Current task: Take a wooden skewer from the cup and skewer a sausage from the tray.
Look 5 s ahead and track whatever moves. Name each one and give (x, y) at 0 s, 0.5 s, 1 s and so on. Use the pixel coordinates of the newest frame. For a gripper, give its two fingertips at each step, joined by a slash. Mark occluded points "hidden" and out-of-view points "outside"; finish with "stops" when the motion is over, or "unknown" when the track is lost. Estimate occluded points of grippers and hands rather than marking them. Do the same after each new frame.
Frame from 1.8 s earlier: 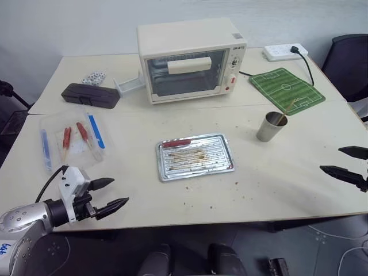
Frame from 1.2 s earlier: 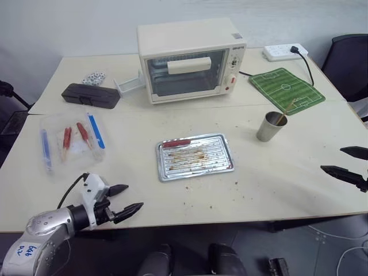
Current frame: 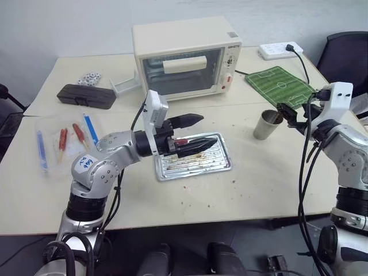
wooden skewer: (277, 117) (275, 117) (277, 112) (274, 101) (273, 72) (230, 90) (206, 95) (204, 95) (206, 93) (209, 92) (213, 93)
red sausage: (174, 143) (172, 143) (170, 142) (170, 142) (170, 142) hidden (166, 143) stops
steel cup: (267, 125) (268, 123) (269, 121) (262, 118) (252, 115) (249, 115) (246, 114) stops
metal baking tray: (192, 156) (191, 156) (189, 156) (189, 155) (188, 155) (189, 156) (187, 156) stops
left gripper: (204, 117)/(218, 140) (203, 117)/(217, 139) (202, 117)/(216, 139) (201, 116)/(215, 138) (199, 112)/(214, 135) (189, 105)/(206, 126) (186, 102)/(205, 123) (192, 98)/(207, 117) (194, 98)/(204, 111) (196, 97)/(203, 107) (200, 99)/(203, 104)
right gripper: (302, 105)/(278, 104) (291, 105)/(278, 105) (284, 99)/(280, 100) (283, 85)/(280, 87) (286, 57)/(284, 60) (244, 75)/(243, 78) (225, 79)/(224, 81) (223, 80)/(222, 82) (225, 79)/(224, 81) (226, 78)/(225, 81) (228, 78)/(227, 81)

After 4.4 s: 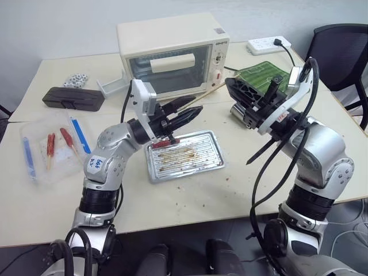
wooden skewer: (208, 92) (212, 93) (209, 93) (174, 99) (139, 126) (123, 138) (124, 134) (127, 133) (127, 132) (128, 131) (134, 133)
left gripper: (195, 97)/(203, 107) (199, 99)/(203, 105) (197, 99)/(198, 102) (165, 102)/(167, 105) (128, 131)/(130, 133) (113, 142)/(115, 145) (116, 137)/(118, 140) (119, 135)/(121, 138) (120, 134)/(122, 137) (121, 133)/(123, 136) (126, 135)/(128, 138)
right gripper: (226, 78)/(225, 81) (228, 78)/(227, 81) (230, 79)/(229, 82) (231, 92)/(223, 100) (198, 119)/(187, 139) (170, 130)/(165, 152) (168, 135)/(164, 152) (168, 136)/(165, 149) (167, 137)/(165, 149) (168, 141)/(166, 151) (179, 140)/(177, 147)

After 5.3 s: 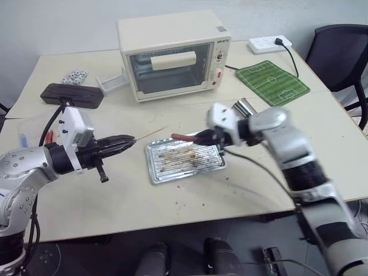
wooden skewer: (144, 136) (168, 153) (172, 150) (175, 149) (177, 146) (178, 144) (176, 144) (178, 145) (179, 143) (181, 142) (187, 139)
red sausage: (186, 138) (214, 145) (222, 145) (220, 148) (218, 149) (218, 150) (221, 150) (221, 144) (221, 147) (220, 146) (214, 143)
left gripper: (135, 137)/(136, 141) (154, 151)/(155, 155) (158, 146)/(158, 151) (161, 145)/(161, 150) (162, 143)/(162, 147) (163, 140)/(162, 145) (161, 141)/(160, 145) (163, 141)/(162, 146) (163, 140)/(163, 144) (164, 138)/(164, 142) (171, 135)/(170, 140)
right gripper: (195, 136)/(193, 142) (226, 141)/(224, 150) (233, 142)/(231, 150) (231, 146)/(230, 154) (230, 147)/(228, 155) (229, 147)/(227, 155) (232, 147)/(231, 155) (232, 142)/(231, 151) (232, 145)/(230, 154) (230, 144)/(229, 153) (225, 141)/(224, 150)

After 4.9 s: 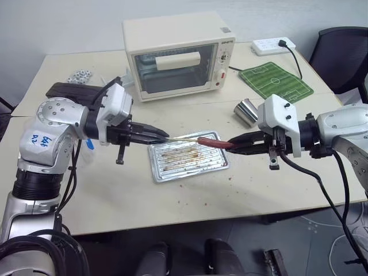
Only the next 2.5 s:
wooden skewer: (186, 140) (185, 143) (182, 147) (149, 144) (111, 145) (74, 146)
red sausage: (216, 143) (210, 145) (206, 148) (167, 141) (120, 138) (73, 136)
left gripper: (169, 136)/(168, 140) (169, 139)/(169, 144) (167, 144)/(167, 149) (135, 142)/(137, 147) (96, 140)/(101, 148) (57, 138)/(65, 148)
right gripper: (227, 141)/(225, 150) (222, 136)/(221, 152) (217, 129)/(217, 155) (220, 114)/(217, 141) (220, 106)/(214, 134) (220, 98)/(211, 127)

